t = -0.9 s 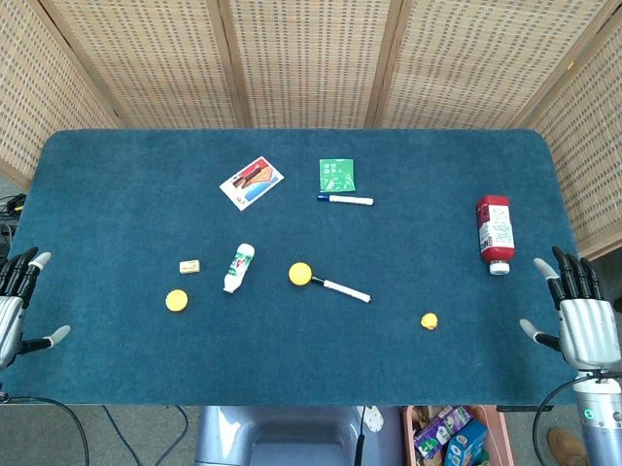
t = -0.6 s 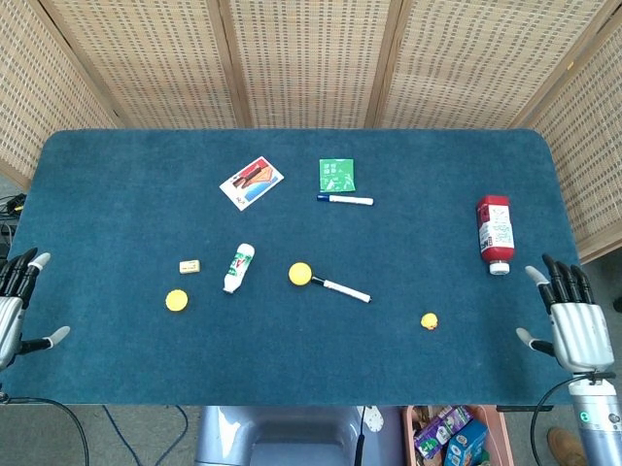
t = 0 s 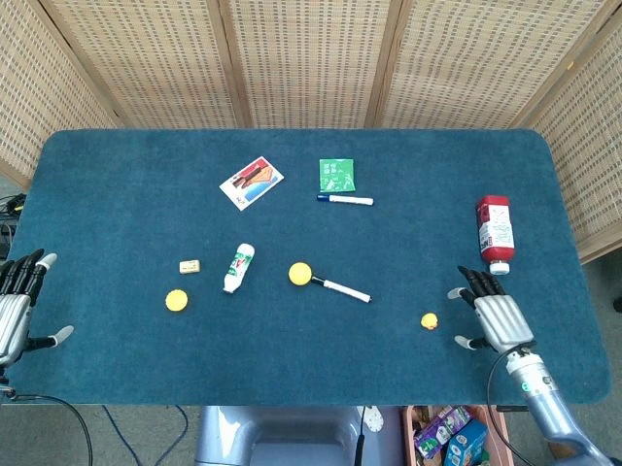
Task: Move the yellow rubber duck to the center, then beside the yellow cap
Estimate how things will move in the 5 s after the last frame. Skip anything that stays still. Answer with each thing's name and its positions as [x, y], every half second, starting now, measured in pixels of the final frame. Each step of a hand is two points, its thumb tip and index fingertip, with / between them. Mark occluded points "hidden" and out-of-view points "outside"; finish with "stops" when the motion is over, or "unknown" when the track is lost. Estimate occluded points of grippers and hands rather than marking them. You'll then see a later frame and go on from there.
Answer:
yellow rubber duck: [429, 321] [429, 321] [429, 321] [429, 321] [429, 321] [413, 321] [360, 327] [301, 329] [292, 328] stops
left robot hand: [73, 327]/[55, 254] [73, 325]/[55, 252] [72, 324]/[55, 252] [73, 326]/[58, 253] [75, 327]/[59, 254] [76, 328]/[62, 256] [82, 334]/[72, 260] [83, 333]/[72, 259] [82, 332]/[70, 258] [80, 331]/[68, 257] [98, 325]/[102, 253]
right robot hand: [455, 338]/[448, 296] [431, 333]/[426, 307] [427, 332]/[422, 308] [430, 329]/[426, 311] [431, 328]/[428, 312] [417, 328]/[411, 312] [367, 333]/[351, 317] [308, 335]/[291, 321] [298, 336]/[279, 320] [317, 330]/[280, 294] [421, 308]/[402, 254]

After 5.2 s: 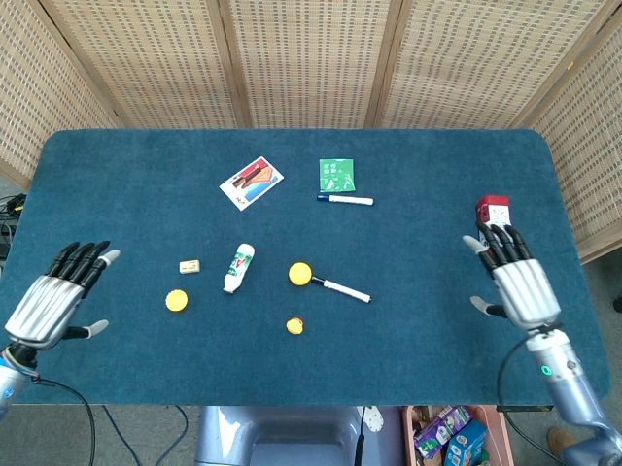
yellow rubber duck: [294, 326] [294, 326] [294, 326] [294, 326] [294, 326] hidden hidden [278, 306] [201, 302] [170, 300] [174, 298]
left robot hand: [108, 322]/[120, 251] [182, 321]/[212, 270] [255, 323]/[288, 293] [271, 331]/[300, 308] [281, 335]/[308, 314] [287, 335]/[309, 319] [290, 334]/[304, 326] [272, 319]/[292, 303] [198, 312]/[213, 292] [169, 309]/[178, 290] [172, 307]/[181, 288]
right robot hand: [471, 298]/[464, 237] [511, 315]/[522, 252] [527, 315]/[544, 252] [528, 317]/[546, 253] [531, 316]/[550, 252] [534, 315]/[555, 250] [537, 315]/[560, 249] [535, 315]/[558, 250] [531, 317]/[551, 252] stops

